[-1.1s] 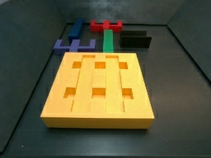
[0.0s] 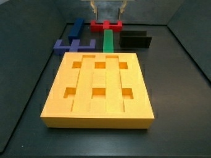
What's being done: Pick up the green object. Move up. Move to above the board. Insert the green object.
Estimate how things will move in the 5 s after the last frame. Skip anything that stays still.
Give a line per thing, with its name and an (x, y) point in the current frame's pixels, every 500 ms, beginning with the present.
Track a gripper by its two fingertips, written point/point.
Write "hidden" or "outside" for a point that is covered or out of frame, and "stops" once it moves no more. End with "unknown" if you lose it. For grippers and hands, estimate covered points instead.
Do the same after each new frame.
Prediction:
green rectangular bar: (108, 42) (108, 42) (108, 42) (108, 42) (108, 42) (110, 42) (112, 41) (112, 40) (113, 39) (113, 25) (113, 11)
robot gripper: (97, 19)/(119, 19) (101, 31)/(124, 31) (104, 37)/(127, 37) (102, 41)/(125, 42) (101, 44)/(123, 45) (105, 46)/(118, 46) (106, 45)/(117, 45) (107, 44)/(118, 44) (108, 43)/(119, 43) (107, 28)/(119, 28) (106, 13)/(120, 13)

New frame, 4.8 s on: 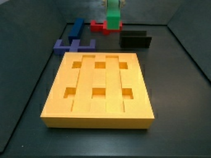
green rectangular bar: (113, 11) hidden hidden hidden (110, 5) (109, 26) (101, 48) (88, 62) (77, 74) (81, 77) (83, 78)
robot gripper: (106, 13)/(120, 13) outside outside outside (96, 8)/(123, 8) (97, 28)/(121, 28) (90, 50)/(111, 50) (78, 63)/(98, 64) (69, 75)/(87, 76) (72, 77)/(90, 78) (75, 78)/(93, 79)

